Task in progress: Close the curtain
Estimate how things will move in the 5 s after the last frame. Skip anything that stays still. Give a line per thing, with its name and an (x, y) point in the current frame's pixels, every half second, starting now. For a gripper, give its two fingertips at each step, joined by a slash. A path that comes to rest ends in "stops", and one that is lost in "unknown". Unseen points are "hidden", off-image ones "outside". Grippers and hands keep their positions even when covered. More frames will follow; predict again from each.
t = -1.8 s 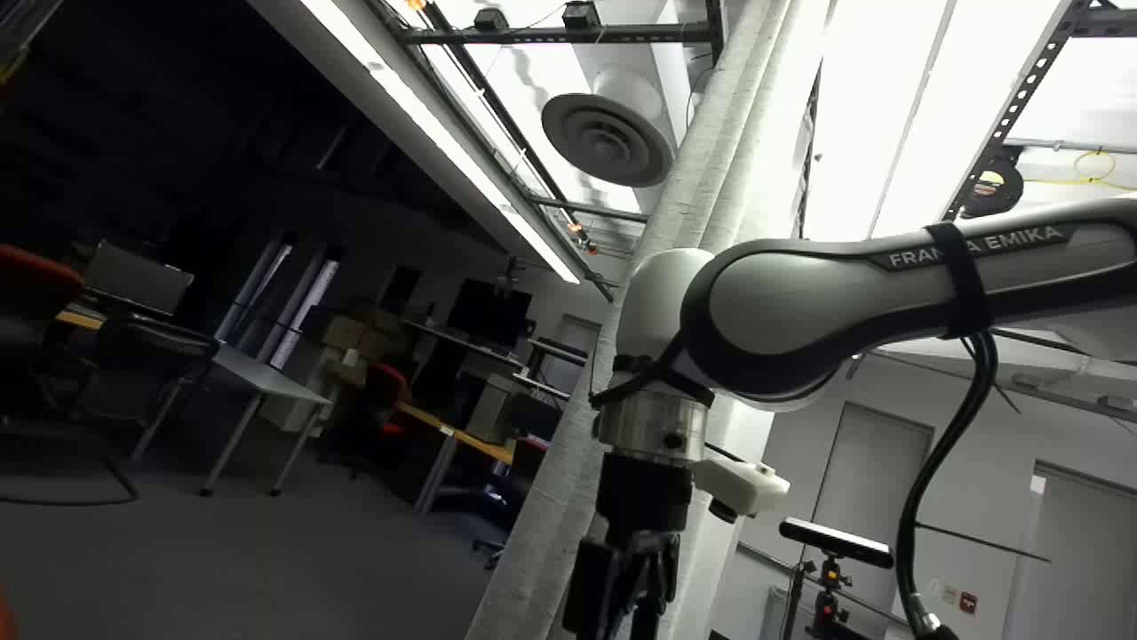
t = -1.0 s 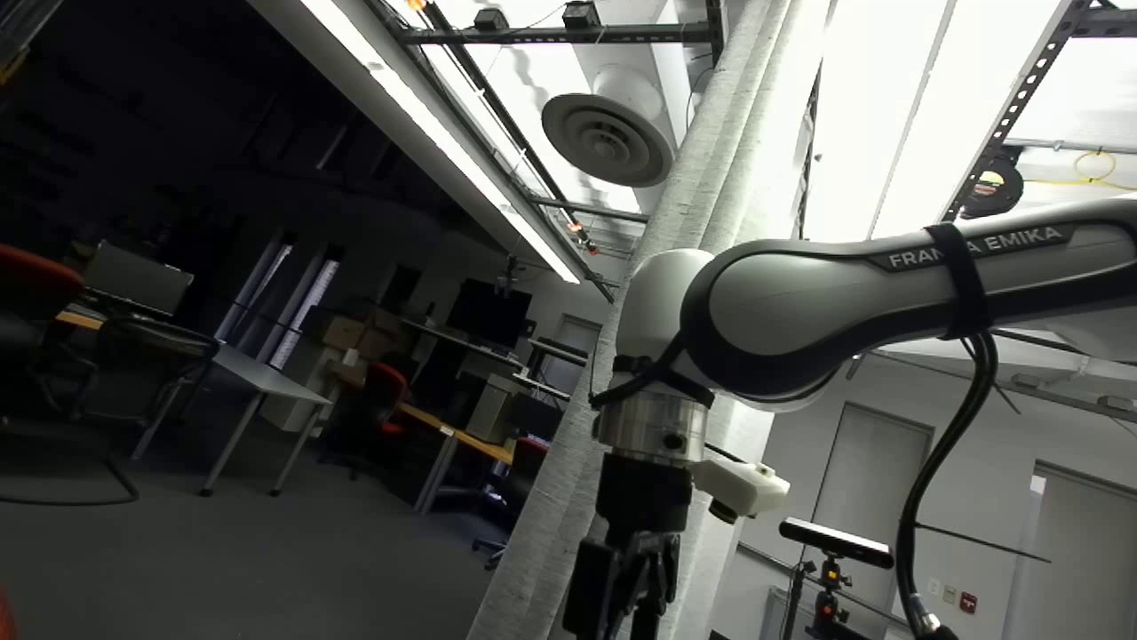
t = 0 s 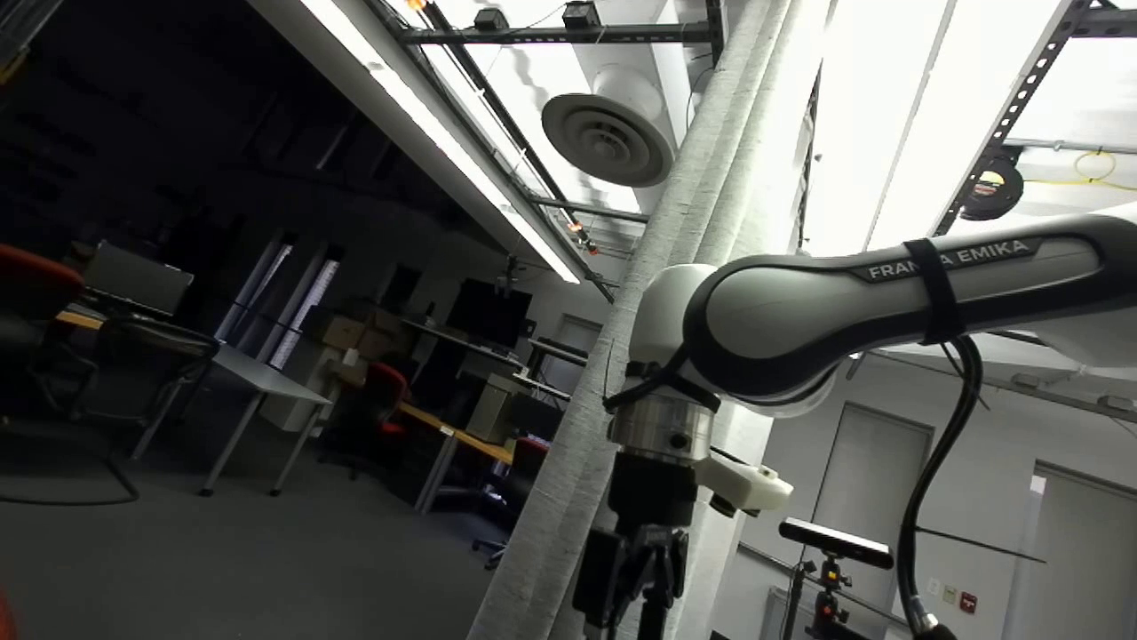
light grey curtain: (677, 343) (677, 343) (677, 343) (676, 345) (675, 347) (676, 347) (677, 347) (670, 351) (660, 356) (649, 358) (619, 354)
gripper: outside (657, 610)/(609, 611) (649, 520)/(606, 508) (664, 433)/(627, 414) (687, 374)/(654, 346) (699, 328)/(669, 295) (693, 300)/(664, 264) (681, 290)/(653, 254) (657, 274)/(645, 260) (634, 250)/(633, 248) (616, 195)/(615, 193)

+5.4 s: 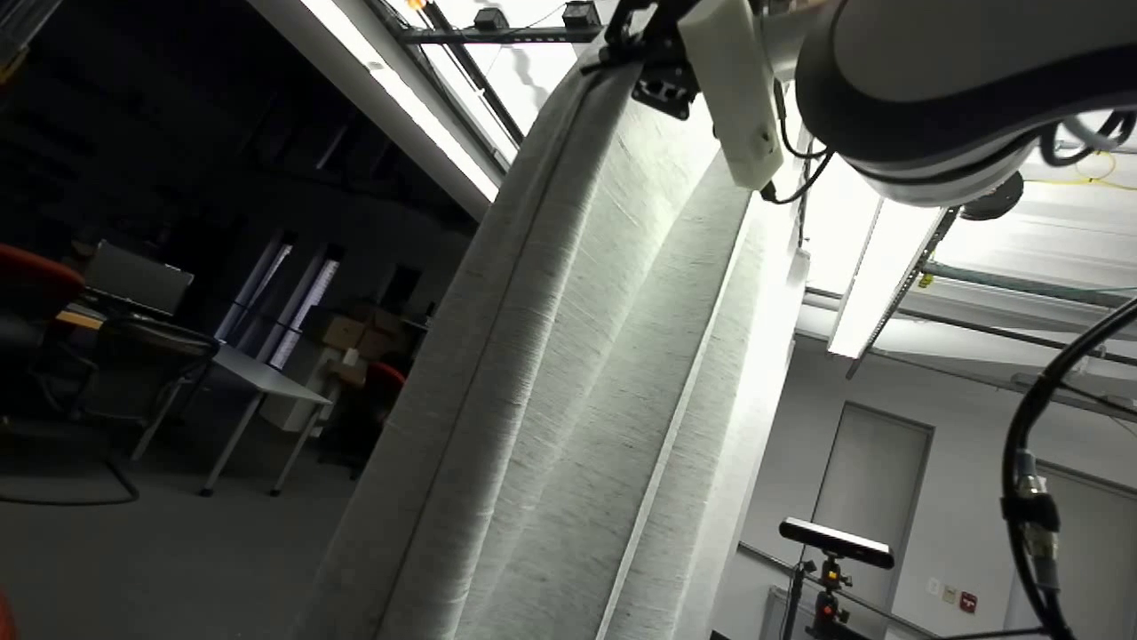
light grey curtain: (583, 347) (478, 352) (415, 323) (391, 311) stops
gripper: (586, 71)/(584, 67) outside outside outside outside outside outside outside outside outside outside

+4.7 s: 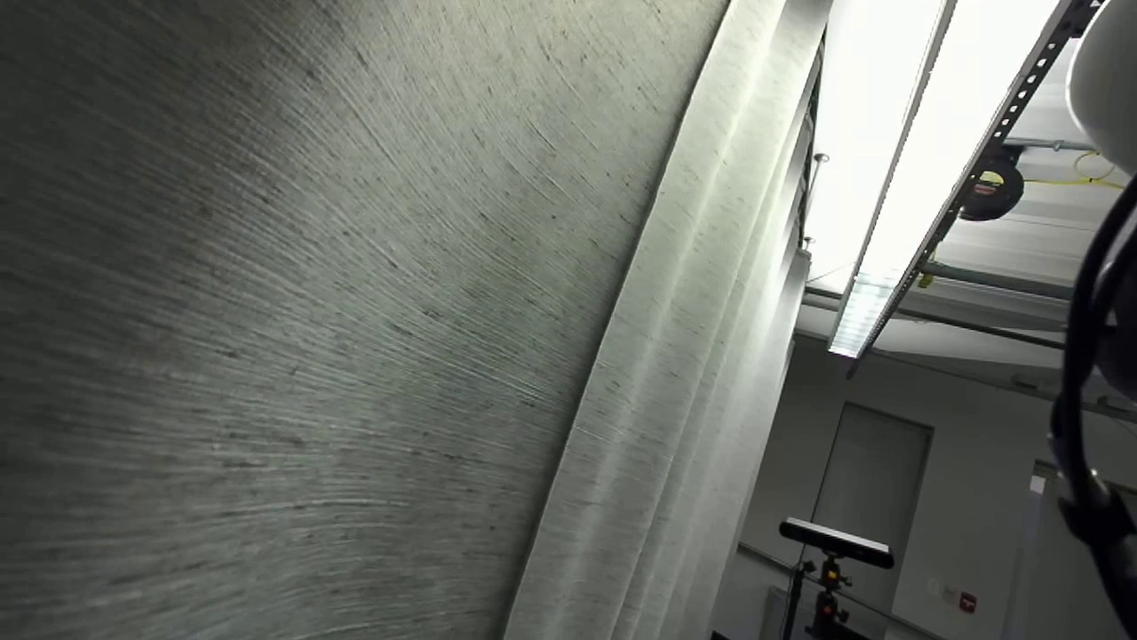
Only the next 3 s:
gripper: outside outside outside (275, 133)/outside (407, 209)/(252, 67) (482, 248)/(340, 147) (524, 268)/(380, 170)

